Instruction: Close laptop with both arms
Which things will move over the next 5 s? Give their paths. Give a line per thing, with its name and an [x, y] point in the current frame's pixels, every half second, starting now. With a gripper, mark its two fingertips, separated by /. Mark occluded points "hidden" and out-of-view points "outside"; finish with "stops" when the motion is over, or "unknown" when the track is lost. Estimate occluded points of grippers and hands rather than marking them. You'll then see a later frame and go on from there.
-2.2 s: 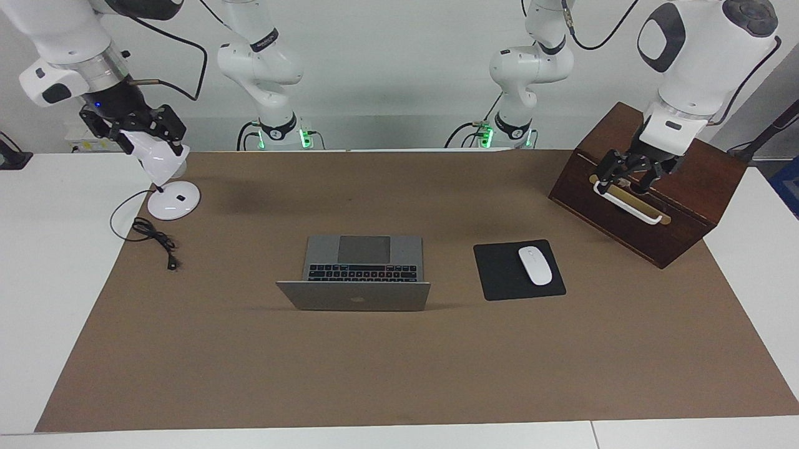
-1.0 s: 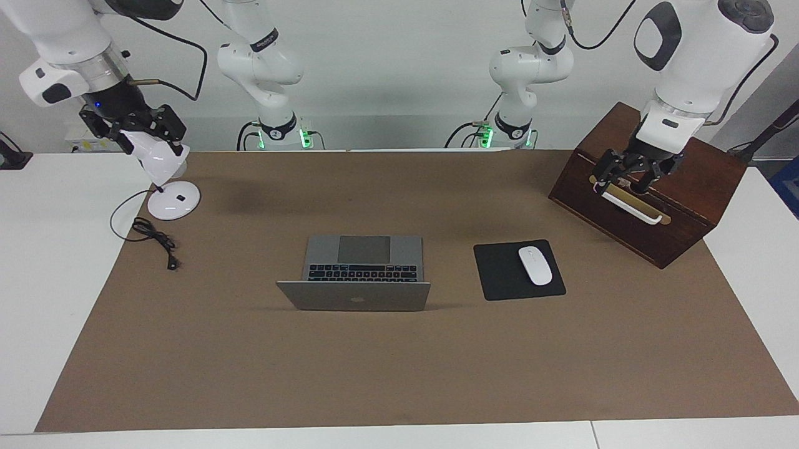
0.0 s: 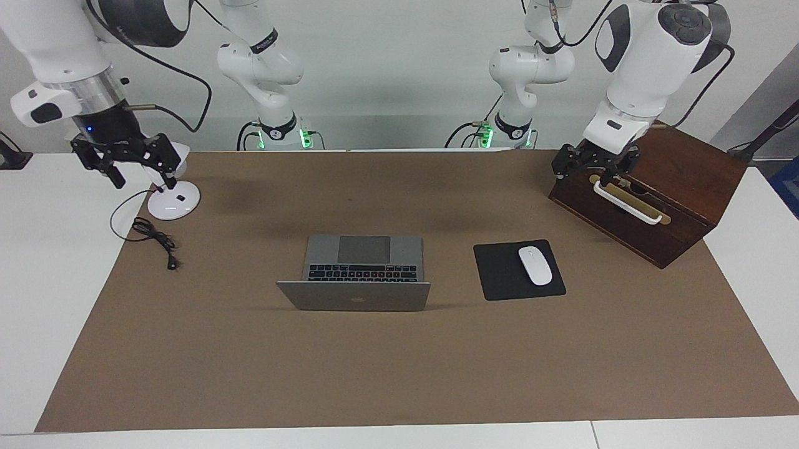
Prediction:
robot's left gripper: [563, 184]/[603, 183] [560, 183]/[598, 177] [526, 189]/[552, 176] [502, 188]/[503, 188] [479, 204]/[479, 204] [451, 220]/[451, 220] [426, 233]/[426, 233] [427, 243]/[426, 243] [414, 245]/[414, 245] stops
robot's right gripper: [122, 186]/[171, 187] [129, 234]/[179, 232] [117, 258]/[169, 257] [114, 281]/[166, 280] [130, 298]/[169, 298] [178, 309]/[205, 310] [226, 307]/[227, 307] [258, 298]/[259, 298] [312, 282]/[313, 282] [333, 296]/[334, 296] [339, 310]/[340, 310]

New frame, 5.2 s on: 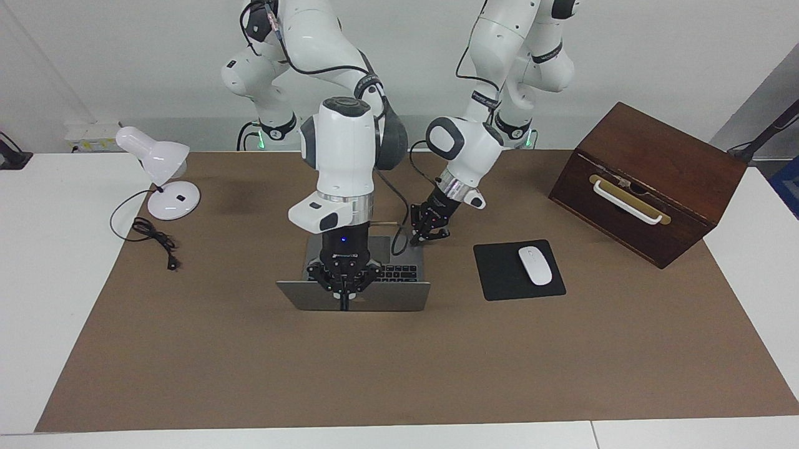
robot's right gripper: [343, 309]/[344, 309] [349, 308]/[350, 308] [348, 309]/[349, 309] [352, 311]/[352, 311] [363, 304]/[363, 304] [369, 285]/[370, 285] [368, 268]/[368, 268] [362, 261]/[362, 261] [359, 258]/[360, 258] [359, 255]/[360, 255] [359, 246]/[359, 246]

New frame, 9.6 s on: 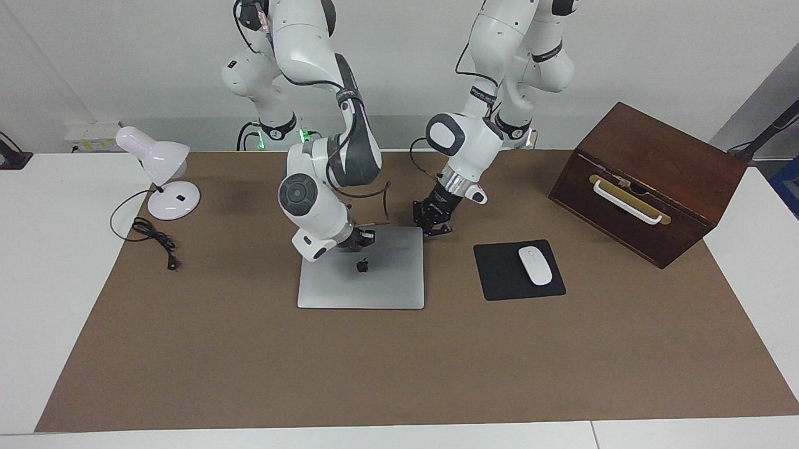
robot's left gripper: [416, 242]/[416, 242] [423, 244]/[422, 244] [434, 248]/[433, 248] [457, 255]/[456, 255] [489, 268]/[489, 268] [521, 279]/[521, 279] [528, 268]/[528, 268] [546, 251]/[547, 250] [563, 231]/[587, 219] [568, 189]/[601, 179] [567, 182]/[600, 172]
robot's right gripper: [359, 248]/[359, 248] [349, 245]/[349, 245] [322, 240]/[323, 240] [285, 235]/[285, 235] [201, 221]/[202, 221] [152, 191]/[166, 190] [135, 174]/[188, 170] [103, 169]/[152, 168] [122, 168]/[171, 167] stops

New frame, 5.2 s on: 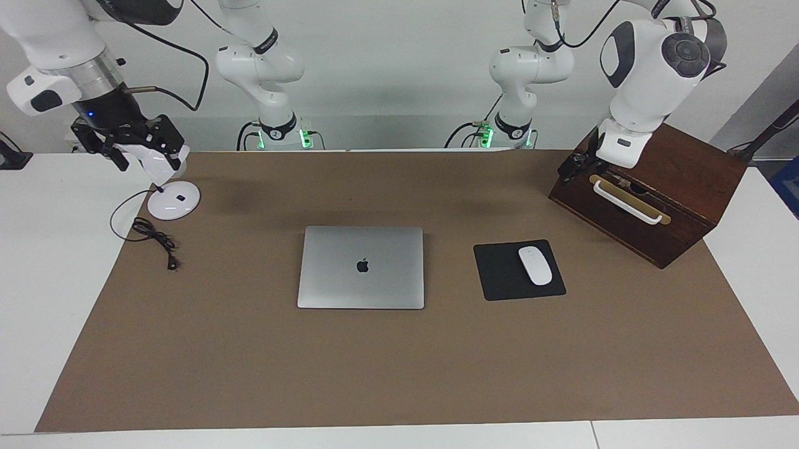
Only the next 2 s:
robot's left gripper: [566, 183]/[599, 172] [572, 186]/[605, 175] [577, 182]/[611, 172] stops
robot's right gripper: [126, 168]/[175, 168] [129, 167]/[178, 166] [134, 163]/[182, 163] [141, 164]/[188, 162] [142, 163]/[189, 162]

